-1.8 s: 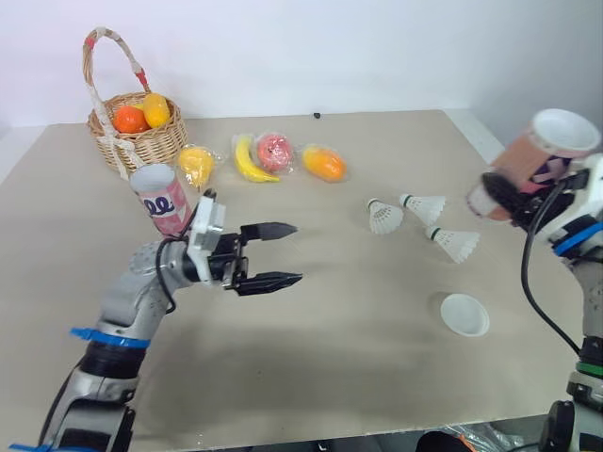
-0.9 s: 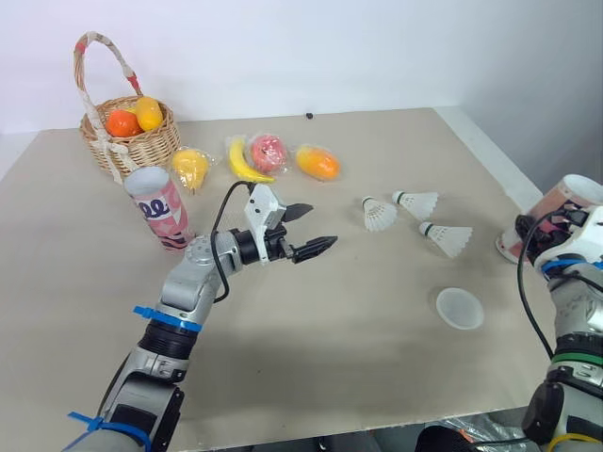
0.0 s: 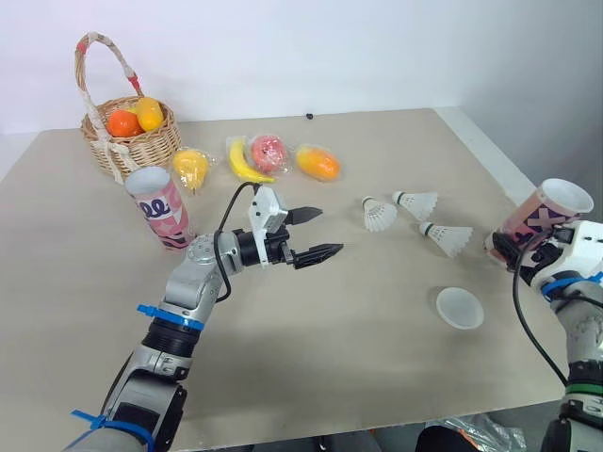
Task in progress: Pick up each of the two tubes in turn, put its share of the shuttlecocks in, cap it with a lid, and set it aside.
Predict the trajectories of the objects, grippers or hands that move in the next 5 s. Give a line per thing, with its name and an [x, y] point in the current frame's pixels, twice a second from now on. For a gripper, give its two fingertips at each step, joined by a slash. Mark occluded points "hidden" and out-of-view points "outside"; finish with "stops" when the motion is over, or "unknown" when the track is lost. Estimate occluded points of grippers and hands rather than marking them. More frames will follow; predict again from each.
pink tube with purple lettering: [163, 206] [163, 206] [163, 206] [163, 206] [163, 206] [172, 202] [176, 202] [180, 202] [208, 236] [224, 268] [230, 282]
left gripper: [323, 212]/[344, 246] [308, 223]/[327, 260] [234, 245]/[262, 272] [133, 244]/[179, 250] [148, 240]/[187, 247] [166, 215]/[206, 213] [168, 212]/[207, 210] [170, 209]/[208, 208] [205, 234]/[226, 259] [223, 262]/[237, 299] [228, 274]/[241, 313]
right gripper: [493, 234]/[544, 226] [497, 261]/[536, 262] [387, 264]/[406, 235] [318, 269]/[330, 235] [314, 266]/[331, 229] [321, 269]/[339, 234] [324, 268]/[342, 233] [326, 267]/[344, 232] [346, 271]/[366, 238] [362, 262]/[387, 233] [357, 245]/[388, 224]

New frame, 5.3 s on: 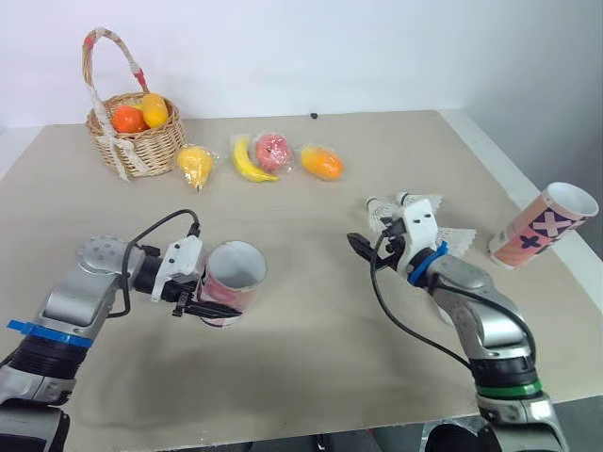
pink tube with purple lettering: [232, 282] [235, 283] [235, 283] [236, 283] [237, 283] [239, 287] stops
white shuttlecock: [382, 216] [382, 216] [335, 225] [288, 234] [259, 249] [254, 260] [249, 271] [246, 278] stops
white shuttlecock: [450, 240] [450, 240] hidden hidden hidden hidden hidden [450, 240] [454, 240] [385, 222] [307, 237]
left gripper: [229, 275]/[243, 314] [231, 276]/[244, 315] [231, 276]/[244, 315] [232, 277]/[245, 315] [234, 276]/[246, 315] [235, 280]/[248, 319] [237, 284]/[250, 323] stops
right gripper: [348, 235]/[381, 219] [352, 218]/[374, 207] [326, 235]/[339, 223] [300, 252]/[304, 239] [274, 266]/[266, 241] [344, 259]/[351, 236] [413, 251]/[436, 231] [448, 245]/[479, 230] [443, 248]/[468, 236] [383, 239]/[394, 231] [316, 252]/[322, 241]

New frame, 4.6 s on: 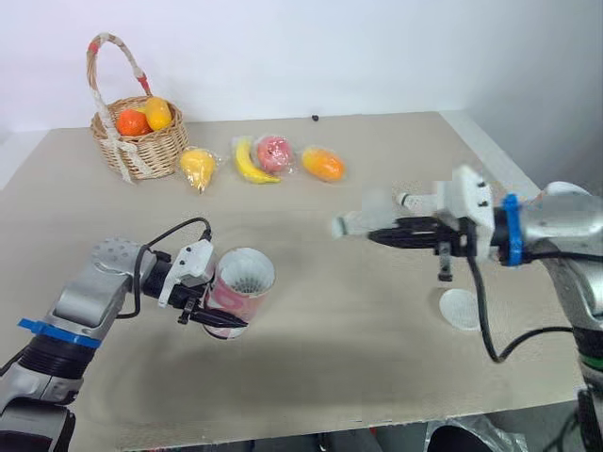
pink tube with purple lettering: [239, 292] [240, 291] [242, 290] [243, 282] [237, 277] [234, 277] [232, 278] [232, 279] [236, 279] stops
white shuttlecock: [367, 218] [292, 242] [255, 264] [253, 261] [248, 257] [245, 257] [243, 258] [243, 259] [246, 258] stops
white shuttlecock: [421, 205] [421, 205] hidden hidden [421, 205] [421, 205] [417, 203] [369, 207] [277, 225] [257, 239] [253, 251]
left gripper: [236, 285]/[248, 325] [236, 284]/[248, 324] [239, 283]/[251, 323] [242, 274]/[252, 313] [235, 269]/[242, 308] [231, 269]/[238, 309] [230, 271]/[237, 310] [231, 271]/[238, 310] [234, 270]/[241, 310] stops
right gripper: [367, 236]/[376, 230] [304, 256]/[308, 244] [284, 272]/[263, 236] [332, 246]/[325, 205] [400, 227]/[417, 202] [407, 221]/[430, 205] [402, 214]/[418, 204] [365, 218]/[370, 210] [287, 242]/[290, 228] [271, 253]/[263, 230] [271, 266]/[246, 222]

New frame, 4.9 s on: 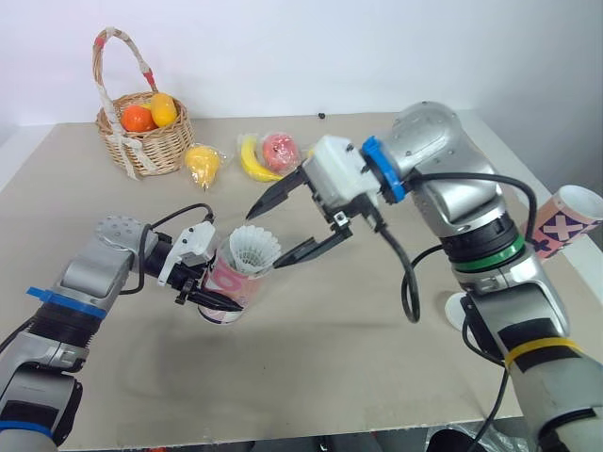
pink tube with purple lettering: [237, 278] [237, 278] [237, 277] [237, 276] [237, 275] [247, 275] [264, 282] [274, 284] stops
white shuttlecock: [253, 250] [253, 251] [253, 251] hidden [244, 256] [251, 254] [263, 261] [272, 267] [277, 266] stops
round white plastic lid: [464, 311] [464, 311] [464, 311] hidden hidden [464, 311] [464, 311] [464, 311] [464, 311] [460, 310] [421, 296]
left gripper: [236, 269]/[243, 309] [236, 269]/[244, 309] [236, 269]/[244, 308] [236, 267]/[246, 307] [236, 266]/[245, 306] [248, 267]/[259, 306] [266, 273]/[281, 312] [278, 275]/[294, 314] stops
right gripper: [273, 266]/[246, 218] [260, 262]/[245, 237] [247, 260]/[242, 254] [236, 270]/[231, 264] [239, 267]/[235, 261] [288, 234]/[286, 228] [365, 234]/[365, 229] [424, 273]/[431, 256] [453, 298]/[462, 274] [455, 298]/[459, 285] [411, 282]/[412, 276]

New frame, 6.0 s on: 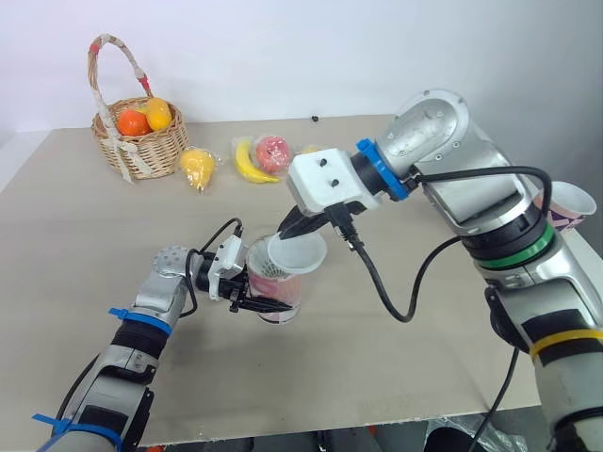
round white plastic lid: [297, 250] [277, 246] [273, 254] [274, 255] [273, 253] stops
right gripper: [280, 238]/[278, 231] [259, 231]/[256, 224] [256, 239]/[254, 231] [260, 241]/[257, 233] [258, 238]/[255, 231] [255, 235]/[253, 228] stops

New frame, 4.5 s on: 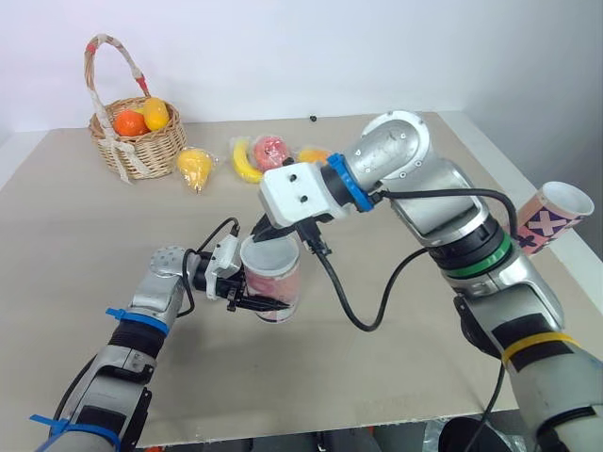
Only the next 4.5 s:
right gripper: [253, 241]/[251, 234] [253, 239]/[251, 232] [253, 237]/[251, 230] [262, 237]/[255, 218] [272, 233]/[263, 204] [264, 241]/[258, 229] [261, 246]/[257, 241] [262, 252]/[258, 246] [262, 258]/[258, 252] [262, 264]/[258, 258]

